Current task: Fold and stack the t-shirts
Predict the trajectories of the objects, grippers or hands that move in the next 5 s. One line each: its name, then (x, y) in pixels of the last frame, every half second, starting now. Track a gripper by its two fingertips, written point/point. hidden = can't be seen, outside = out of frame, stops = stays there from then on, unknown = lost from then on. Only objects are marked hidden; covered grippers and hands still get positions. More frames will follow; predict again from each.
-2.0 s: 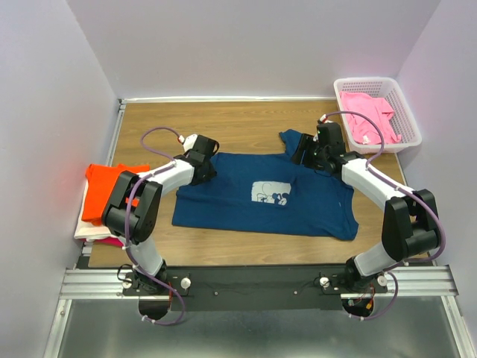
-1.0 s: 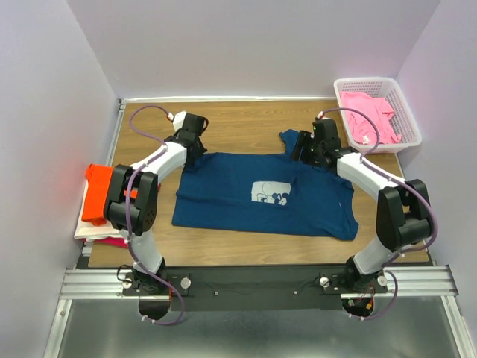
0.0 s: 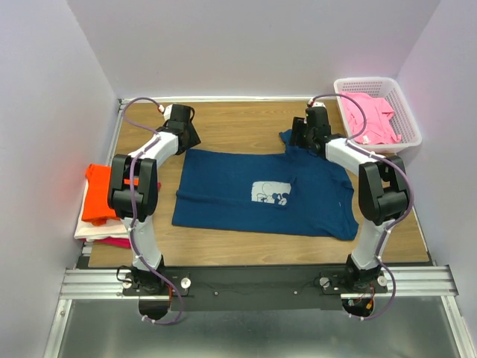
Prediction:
dark blue printed t-shirt: (271, 192) (271, 192) (271, 192) (271, 192) (271, 192) (271, 192) (271, 190) (270, 190) (268, 195) (267, 199) (267, 201)
robot's left gripper: (180, 149)/(193, 143) (185, 147)/(192, 144) (187, 148)/(189, 147) (188, 148)/(188, 148) (188, 148)/(188, 148) (188, 148)/(188, 148) (188, 145)/(188, 145) (188, 139)/(188, 139) (185, 153)/(185, 153) (184, 156)/(184, 156) (181, 165)/(181, 165)
robot's right gripper: (290, 140)/(304, 142) (293, 132)/(307, 134) (296, 133)/(309, 135) (303, 132)/(317, 135) (306, 133)/(314, 136) (309, 139)/(309, 139) (316, 129)/(316, 129) (324, 135)/(324, 135) (328, 153)/(328, 153) (326, 175)/(326, 175) (326, 182)/(326, 182)

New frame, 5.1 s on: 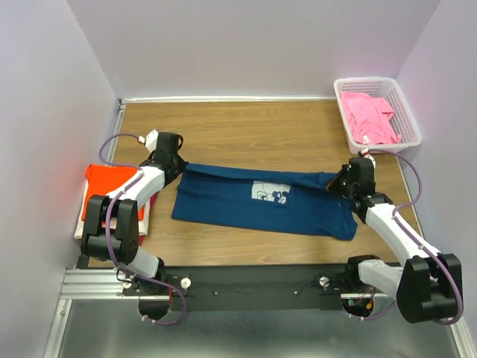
robot's left gripper: (181, 166)/(181, 166) (179, 168)/(179, 168) (172, 180)/(185, 170) (189, 154)/(205, 145) (198, 152)/(214, 145) (211, 162)/(228, 156) (246, 164)/(262, 162) (263, 175)/(279, 175) (267, 178)/(283, 179) (263, 182)/(278, 183) (264, 189)/(278, 191)
robot's right gripper: (327, 183)/(327, 183) (327, 189)/(327, 189) (321, 187)/(334, 196) (323, 176)/(335, 183) (318, 175)/(325, 178) (315, 177)/(315, 177) (305, 185)/(305, 185) (290, 202)/(290, 202) (282, 207)/(289, 209) (304, 185)/(312, 188) (303, 190)/(310, 192)

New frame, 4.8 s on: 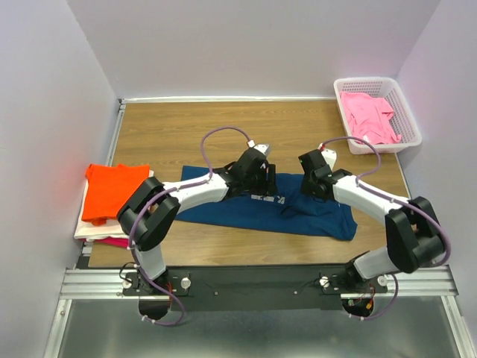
robot's left gripper: (262, 189)/(277, 191) (265, 189)/(279, 191) (268, 188)/(283, 190) (270, 190)/(284, 193) (270, 191)/(284, 194) (275, 202)/(288, 206) (281, 200)/(292, 202) (288, 195)/(295, 197) (283, 195)/(290, 197) (280, 192)/(288, 194) (262, 182)/(270, 182)
robot's right gripper: (305, 189)/(313, 192) (305, 193)/(307, 194) (309, 196)/(309, 196) (315, 204)/(315, 204) (314, 200)/(320, 204) (310, 202)/(317, 205) (309, 215)/(313, 217) (313, 215)/(316, 217) (329, 196)/(337, 201) (341, 189)/(348, 194) (337, 193)/(343, 198)

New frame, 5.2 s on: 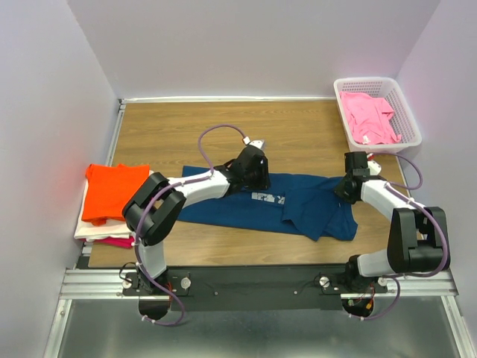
dark blue printed t-shirt: (267, 203) (267, 203) (270, 204) (270, 204) (269, 203) (266, 199) (263, 194) (260, 190) (261, 189) (266, 181) (268, 178)
robot's left gripper: (262, 183)/(270, 184) (256, 183)/(264, 183) (253, 184)/(260, 183) (244, 179)/(252, 178) (241, 207)/(247, 207) (246, 207)/(251, 207) (274, 213)/(280, 214) (251, 194)/(274, 195) (238, 217)/(253, 218) (256, 217)/(268, 218) (254, 211)/(273, 214)
robot's right gripper: (338, 194)/(341, 196) (344, 192)/(344, 192) (351, 195)/(351, 195) (339, 187)/(351, 195) (309, 196)/(320, 202) (295, 175)/(305, 179) (259, 139)/(272, 141) (263, 137)/(279, 139) (280, 158)/(284, 158) (275, 144)/(280, 144) (272, 140)/(283, 142)

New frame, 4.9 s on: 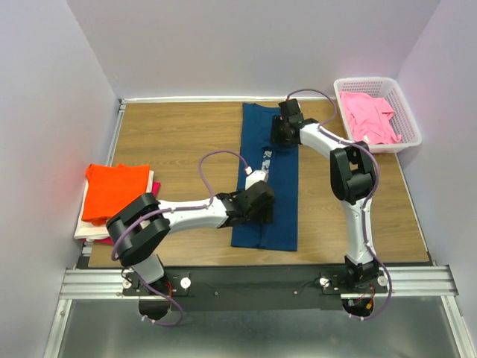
robot's left gripper: (254, 214)/(272, 216) (250, 203)/(263, 204) (236, 222)/(248, 223) (230, 231)/(241, 230) (232, 229)/(243, 228) (231, 225)/(247, 223) (225, 229)/(241, 226) (225, 228)/(242, 226) (226, 229)/(241, 228) (229, 228)/(241, 228) (230, 231)/(239, 231)
robot's right gripper: (271, 141)/(282, 143) (279, 138)/(289, 140) (271, 200)/(280, 201) (264, 234)/(267, 234) (263, 238)/(265, 238) (260, 235)/(263, 236) (258, 234)/(262, 234) (257, 235)/(260, 236) (257, 232)/(264, 234) (287, 242)/(294, 244) (294, 248)/(301, 250)

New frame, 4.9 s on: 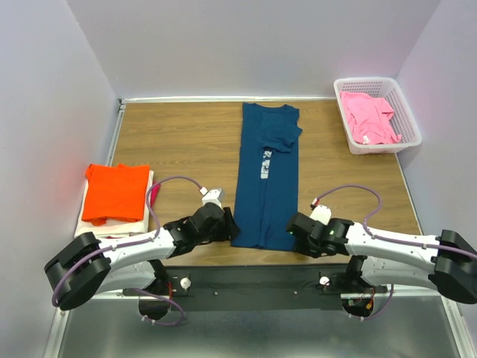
robot's left gripper: (230, 230)/(240, 230) (233, 232)/(240, 232) (238, 234)/(238, 234) stops
robot's right gripper: (294, 248)/(301, 250) (292, 245)/(300, 247) (289, 242)/(297, 244) (297, 246)/(297, 246) (299, 248)/(299, 248) (287, 240)/(295, 242) (290, 243)/(295, 243) (284, 239)/(290, 239) (290, 241)/(296, 241) (286, 243)/(291, 243) (288, 245)/(288, 245)

